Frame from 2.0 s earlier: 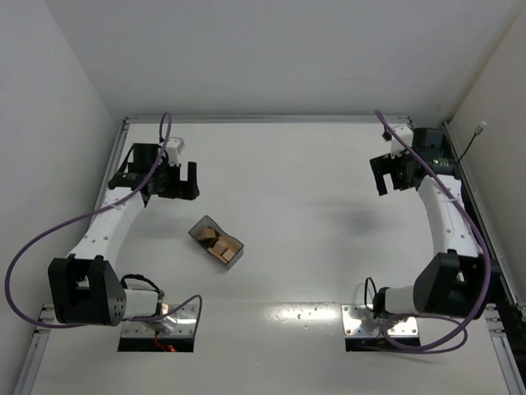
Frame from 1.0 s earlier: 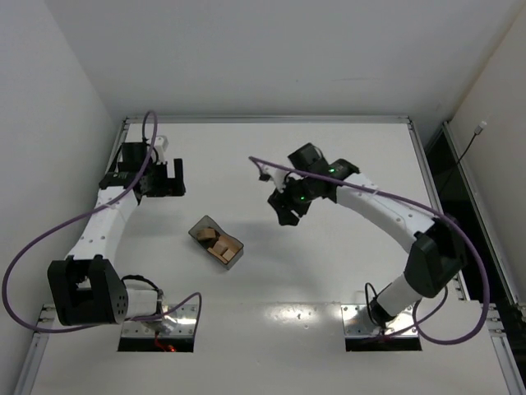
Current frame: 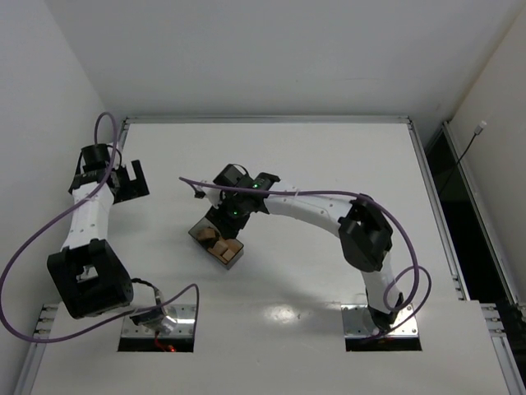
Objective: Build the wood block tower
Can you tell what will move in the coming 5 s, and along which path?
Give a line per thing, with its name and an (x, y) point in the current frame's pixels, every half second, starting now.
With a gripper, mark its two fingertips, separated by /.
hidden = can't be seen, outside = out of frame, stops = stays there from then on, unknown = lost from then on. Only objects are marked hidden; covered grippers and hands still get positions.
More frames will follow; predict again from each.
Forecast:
smoky transparent plastic bin: (216, 242) (217, 242) (223, 244) (266, 194) (283, 191) (269, 207) (269, 207) (269, 212) (271, 218) (274, 206) (280, 182)
long light wood block: (229, 244) (230, 244) (236, 243) hidden hidden (275, 209) (275, 210) (275, 214) (282, 227) (300, 237) (300, 237)
long light wood block: (217, 255) (219, 255) (227, 256) hidden hidden hidden (254, 221) (245, 261) stops
wide brown wood block: (206, 235) (207, 235) (212, 238) hidden (274, 187) (258, 204) (260, 206) (261, 213) (258, 221) hidden (288, 223)
dark wood arch block: (210, 241) (211, 242) (217, 244) hidden hidden (259, 208) (263, 209) (257, 212) (258, 224) hidden hidden
light wood cube: (219, 248) (221, 248) (228, 249) hidden hidden hidden hidden hidden hidden hidden (270, 263)
light wood cube: (228, 255) (230, 255) (239, 254) hidden hidden hidden (265, 278) stops
robot's left gripper: (117, 201)/(146, 193) (113, 201)/(141, 191) (113, 203)/(140, 193) (116, 202)/(142, 189) (119, 204)/(144, 191) (118, 203)/(143, 189) (118, 195)/(142, 181) (118, 195)/(143, 182) (119, 195)/(144, 181) (120, 195)/(145, 182) (125, 193)/(150, 181)
robot's right gripper: (225, 237)/(230, 228) (229, 240)/(234, 233) (245, 245)/(245, 245) (277, 199)/(277, 199) (301, 182)/(301, 182) (285, 210)/(285, 210) (286, 207)/(286, 207) (287, 208)/(287, 208) (283, 210)/(283, 210) (287, 206)/(287, 206) (281, 167)/(281, 167)

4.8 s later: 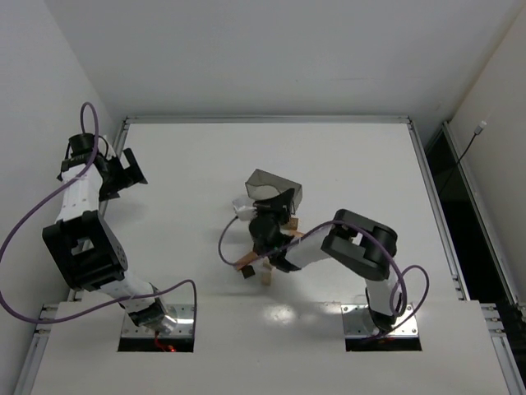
smoky transparent plastic bin: (274, 190) (292, 166) (363, 145) (370, 147) (384, 151) stops
long light wood block: (300, 237) (300, 237) (300, 237) (300, 237) (300, 237) (300, 237) (300, 237) (300, 237) (301, 236) (305, 240) (305, 207)
robot's left gripper: (123, 194)/(147, 182) (126, 189)/(152, 179) (135, 189)/(161, 181) (134, 183)/(159, 174) (135, 183)/(161, 175) (153, 178)/(180, 177) (177, 180)/(203, 187) (168, 181)/(195, 186) (156, 181)/(184, 184) stops
robot's right gripper: (291, 189)/(291, 189) (313, 171)/(313, 171) (378, 158)/(378, 158) (384, 161)/(384, 161) (388, 162)/(410, 162) (368, 140)/(391, 134) (316, 235)/(321, 223) (299, 243)/(302, 232) (296, 239)/(299, 230) (301, 243)/(301, 240) (312, 196)/(313, 193)

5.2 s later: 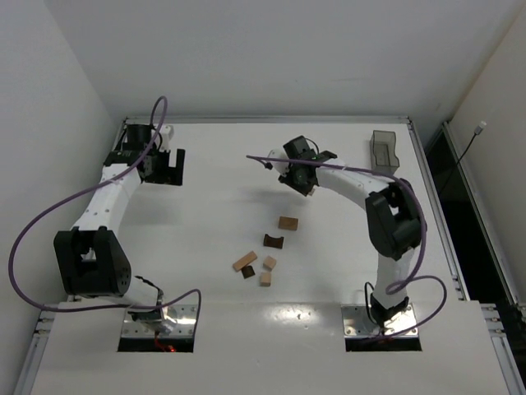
long light wood block: (303, 187) (290, 212) (289, 234) (287, 187) (286, 193) (287, 193) (289, 200) (291, 207) (292, 211) stops
wide brown wood block: (288, 223) (288, 230) (288, 249) stops
robot's left gripper: (154, 178)/(182, 181) (150, 176)/(178, 179) (149, 176)/(177, 179) (144, 173)/(173, 173) (144, 174)/(173, 173) (147, 176)/(175, 175) (148, 174)/(176, 174) (149, 174)/(177, 173) (149, 174)/(177, 174) (176, 182)/(201, 190) (228, 229)/(242, 249)
robot's right gripper: (301, 190)/(303, 186) (287, 213)/(288, 210) (288, 240)/(289, 236) (286, 182)/(290, 181) (282, 195)/(285, 194) (284, 192)/(288, 192) (289, 203)/(293, 203) (289, 210)/(293, 210) (279, 214)/(302, 213) (283, 163)/(307, 152) (382, 157)/(410, 147)

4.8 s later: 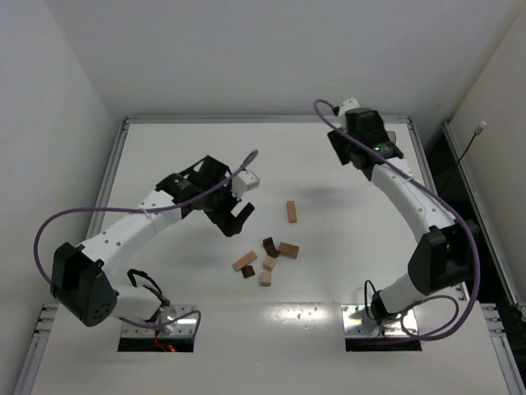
long light wood block: (245, 261) (245, 261) (245, 261) (245, 261) (243, 257) (249, 229) (262, 212) (265, 211) (268, 211) (271, 208) (272, 209)
robot's left gripper: (223, 211)/(240, 230) (232, 241)/(246, 260) (244, 245)/(254, 257) (247, 254)/(253, 261) (248, 257)/(250, 259) (253, 217)/(257, 219) (264, 211)/(268, 212) (265, 210)/(269, 211) (269, 207)/(273, 208) (272, 206)/(276, 206) (274, 206)/(277, 206)
robot's right gripper: (349, 150)/(374, 139) (396, 169)/(425, 163) (400, 177)/(429, 174) (399, 176)/(428, 174) (399, 177)/(428, 174) (392, 180)/(420, 178) (381, 191)/(406, 193) (380, 190)/(402, 194) (380, 192)/(398, 195) (378, 197)/(396, 201) (378, 198)/(396, 201)

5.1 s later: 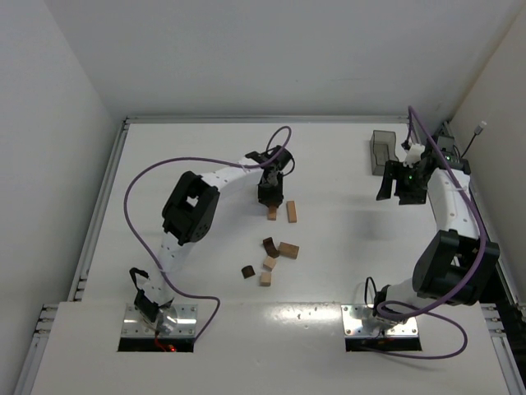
robot's left gripper: (274, 207)/(278, 207) (276, 210)/(281, 210) (275, 211)/(286, 211) (271, 186)/(283, 186) (239, 215)/(247, 217) (241, 218)/(247, 219) (250, 214)/(256, 215) (259, 212)/(262, 212) (268, 213)/(271, 213) (270, 213)/(276, 213) (268, 214)/(276, 213)
robot's right gripper: (378, 198)/(396, 201) (378, 198)/(396, 201) (378, 199)/(395, 203) (367, 200)/(383, 201) (326, 209)/(333, 207) (315, 212)/(321, 212) (308, 216)/(313, 215) (303, 215)/(309, 215) (300, 215)/(305, 215) (296, 216)/(304, 216) (293, 216)/(305, 216)

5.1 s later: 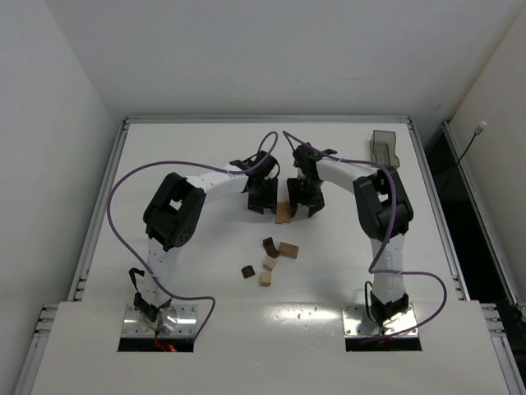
robot's left gripper: (267, 214)/(276, 213) (265, 213)/(276, 213) (263, 212)/(275, 212) (264, 211)/(264, 211) (247, 208)/(260, 206) (244, 207)/(257, 206) (244, 207)/(257, 206) (244, 207)/(257, 206) (244, 208)/(257, 206) (222, 214)/(240, 215) (208, 201)/(233, 205)
robot's right gripper: (293, 216)/(306, 216) (293, 217)/(307, 216) (293, 217)/(306, 216) (292, 218)/(306, 217) (299, 215)/(313, 214) (298, 214)/(312, 213) (294, 212)/(312, 211) (291, 213)/(311, 212) (292, 214)/(313, 212) (319, 200)/(342, 193) (282, 242)/(282, 220)

